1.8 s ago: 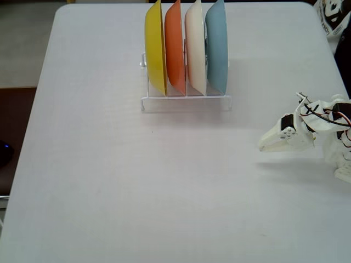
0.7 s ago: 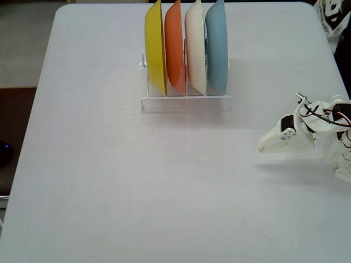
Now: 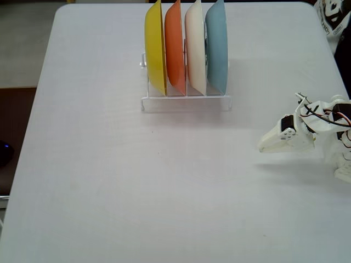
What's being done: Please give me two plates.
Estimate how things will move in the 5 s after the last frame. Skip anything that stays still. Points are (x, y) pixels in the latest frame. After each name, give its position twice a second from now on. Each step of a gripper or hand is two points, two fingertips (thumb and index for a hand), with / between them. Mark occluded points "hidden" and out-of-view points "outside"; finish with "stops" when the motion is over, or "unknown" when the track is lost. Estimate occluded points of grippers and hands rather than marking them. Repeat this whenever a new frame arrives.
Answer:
blue plate: (217, 47) (217, 47) (217, 47) (217, 47) (217, 47) (217, 47) (217, 47) (218, 47) (222, 45) (238, 25) (244, 19)
gripper: (259, 146)/(259, 146) (259, 146)/(259, 146) (254, 132)/(254, 132) (267, 69)/(267, 69) (264, 31)/(255, 21) (245, 27)/(227, 14) (236, 29)/(218, 17) (230, 27)/(215, 18) (226, 20)/(225, 19) outside outside

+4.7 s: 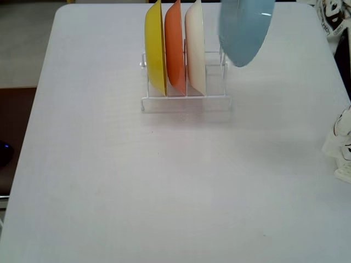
blue plate: (247, 13) (242, 24) (237, 34) (201, 45) (188, 50) (177, 55) (174, 58) (166, 63) hidden hidden hidden
human hand: outside outside outside outside outside (43, 22)/(57, 40) (86, 20)/(99, 23) (106, 22)/(120, 15) outside outside outside
gripper: outside outside outside outside outside (237, 1)/(238, 1) (232, 7)/(233, 7) (226, 14)/outside (240, 8)/outside (242, 8)/(242, 8) (232, 14)/(224, 4)

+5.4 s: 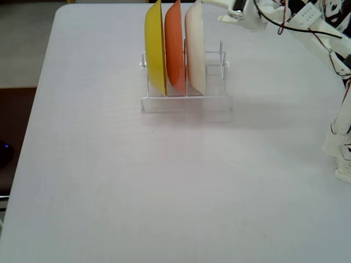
cream white plate: (196, 47) (196, 47) (206, 31) (233, 10) (248, 10) (233, 38) (197, 48) (174, 56) (174, 59) (168, 59) hidden
gripper: (217, 16)/(202, 2) (203, 23)/(194, 13) outside outside outside outside outside outside outside (230, 5)/outside (243, 28)/(259, 3)

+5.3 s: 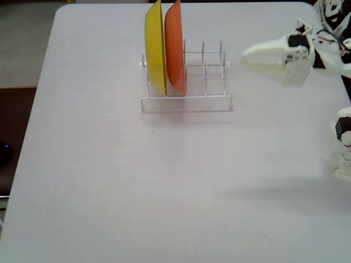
gripper: (243, 57)/(244, 55) (251, 96)/(251, 96) (250, 116)/(250, 116) (249, 128)/(249, 128) (253, 135)/(253, 135) (259, 144)/(259, 144) stops

